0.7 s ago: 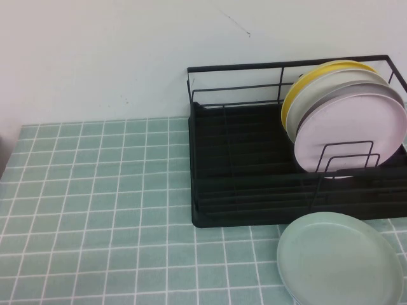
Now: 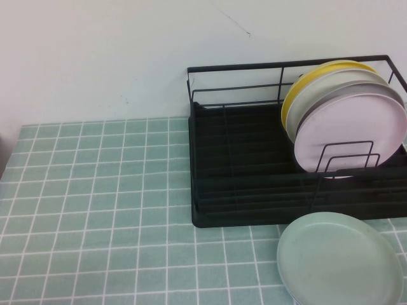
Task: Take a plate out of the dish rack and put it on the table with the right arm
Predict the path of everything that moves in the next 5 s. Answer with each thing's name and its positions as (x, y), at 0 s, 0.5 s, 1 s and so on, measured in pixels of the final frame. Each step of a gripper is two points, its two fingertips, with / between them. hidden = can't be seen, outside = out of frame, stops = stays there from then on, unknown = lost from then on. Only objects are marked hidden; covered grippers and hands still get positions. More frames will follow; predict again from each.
robot's right gripper: outside outside outside outside outside outside outside (395, 119)/outside (375, 111)/(381, 86) (374, 112)/(377, 90) (374, 106)/(376, 92)

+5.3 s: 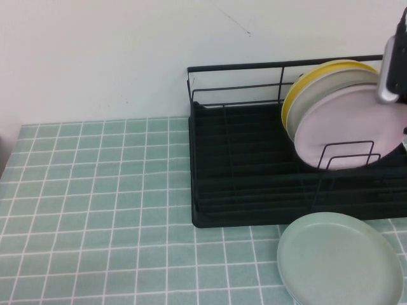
pink plate: (352, 127) (387, 69) (368, 234) (346, 244) (339, 250) (337, 257) (336, 261) stops
robot's right gripper: (378, 94)/(379, 90) outside outside (397, 244)/(402, 245) (389, 253)/(393, 253) (381, 247)/(406, 251) outside outside outside outside outside

